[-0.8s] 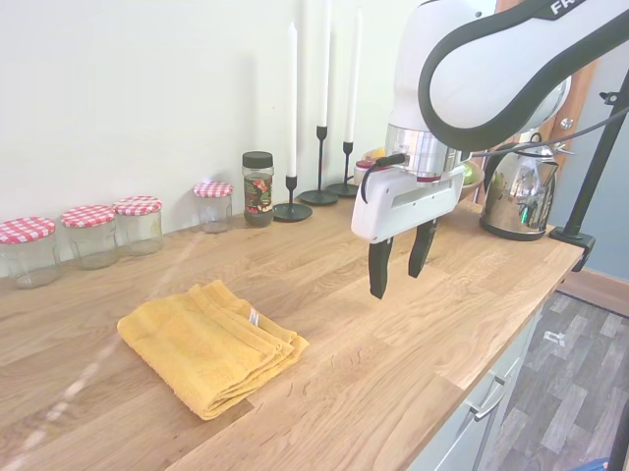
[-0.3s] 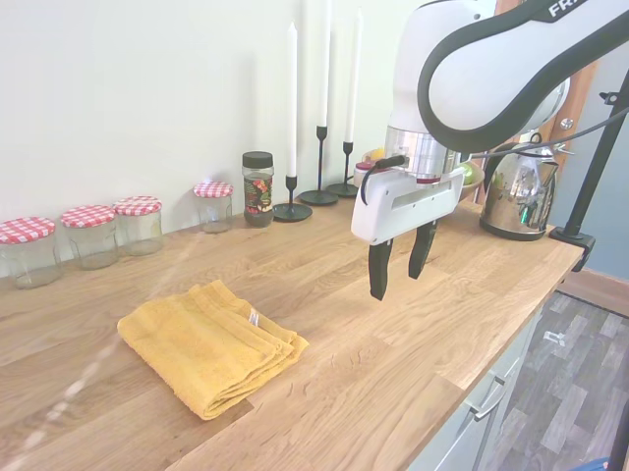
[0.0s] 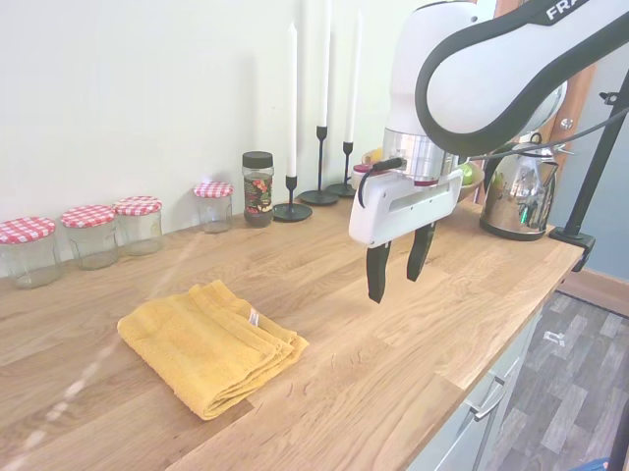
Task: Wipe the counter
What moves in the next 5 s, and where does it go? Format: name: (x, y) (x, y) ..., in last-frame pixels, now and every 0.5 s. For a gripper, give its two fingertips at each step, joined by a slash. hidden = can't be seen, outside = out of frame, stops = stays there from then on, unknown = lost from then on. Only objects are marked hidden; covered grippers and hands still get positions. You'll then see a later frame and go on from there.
yellow folded towel: (210, 346) (210, 346) (210, 346) (210, 346) (210, 346) (210, 346) (211, 346) (218, 344) (229, 339) (234, 336) (262, 320)
robot gripper: (376, 302)/(412, 281) (322, 299)/(364, 277) (261, 306)/(308, 280) (209, 315)/(262, 287) (200, 337)/(252, 306) (200, 352)/(249, 318) (202, 353)/(246, 319) (213, 349)/(244, 317) (228, 342)/(246, 316) (234, 339)/(248, 316) (262, 324)/(275, 301)

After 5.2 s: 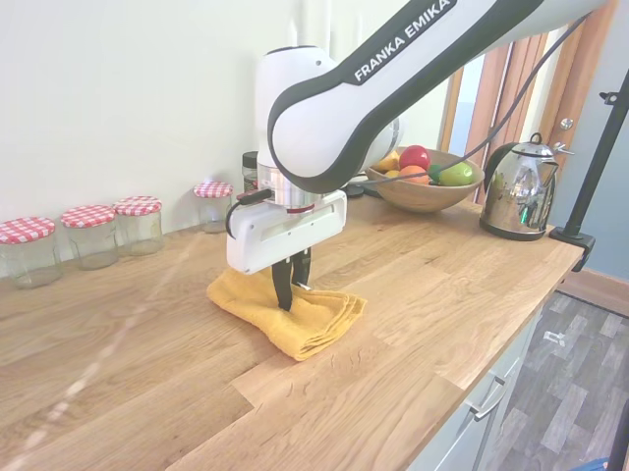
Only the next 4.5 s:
yellow folded towel: (286, 306) (343, 275) (399, 250) (412, 244) (387, 252) (345, 277) (271, 326) (217, 355) (199, 362) (194, 365)
robot gripper: (287, 310)/(299, 288) (344, 278)/(355, 258) (399, 254)/(409, 236) (412, 247)/(421, 231) (387, 256)/(396, 237) (345, 280)/(357, 260) (271, 327)/(284, 304) (217, 354)/(233, 328) (199, 360)/(215, 335) (194, 365)/(216, 335)

